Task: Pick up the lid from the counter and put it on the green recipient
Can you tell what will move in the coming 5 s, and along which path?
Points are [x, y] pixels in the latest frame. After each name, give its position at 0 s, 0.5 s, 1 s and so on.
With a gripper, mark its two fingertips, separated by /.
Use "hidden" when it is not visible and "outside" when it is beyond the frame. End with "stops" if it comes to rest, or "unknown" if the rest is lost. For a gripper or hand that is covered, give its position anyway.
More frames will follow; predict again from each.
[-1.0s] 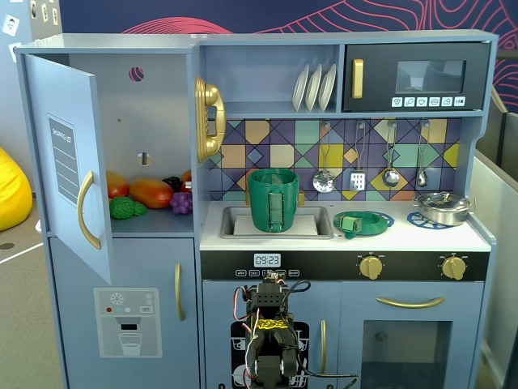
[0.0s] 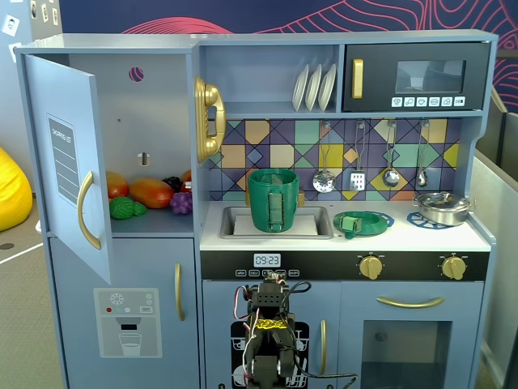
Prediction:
green round lid: [360, 223] [360, 223] [360, 223] [360, 223] [360, 223] [360, 223] [358, 222] [355, 221] [353, 206] [336, 176] [294, 164]
black robot gripper: [271, 285]/[277, 285] [299, 254]/[306, 255] [320, 233]/[333, 235] [336, 232]/[352, 234] [344, 229]/[360, 232] [345, 222]/[361, 225] [343, 219]/[358, 222] [341, 217]/[355, 220] [338, 203]/[351, 205] [321, 176]/[334, 178] [286, 167]/[298, 167]

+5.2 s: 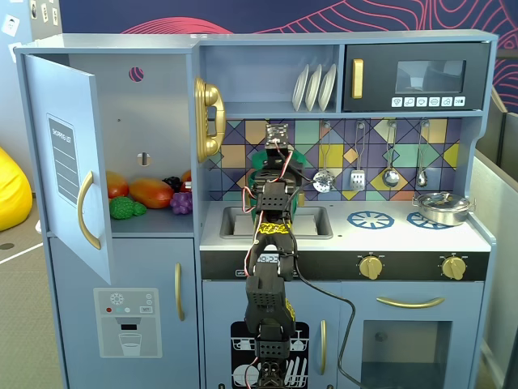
green round lid: [278, 160] [271, 173] stops
black robot gripper: [271, 163]/[284, 163] [266, 174]/[280, 174] [266, 174]/[280, 174] [266, 175]/[282, 175] [265, 175]/[284, 175] [266, 175]/[287, 175] [267, 174]/[289, 174] [268, 174]/[291, 175] [270, 188]/[291, 189] [279, 249]/[295, 250] [282, 289]/[292, 290]

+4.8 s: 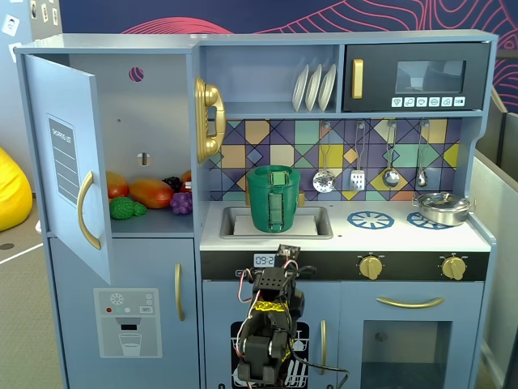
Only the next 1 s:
black robot gripper: [285, 285]/[298, 286] [277, 296]/[283, 296] [272, 287]/[278, 287]

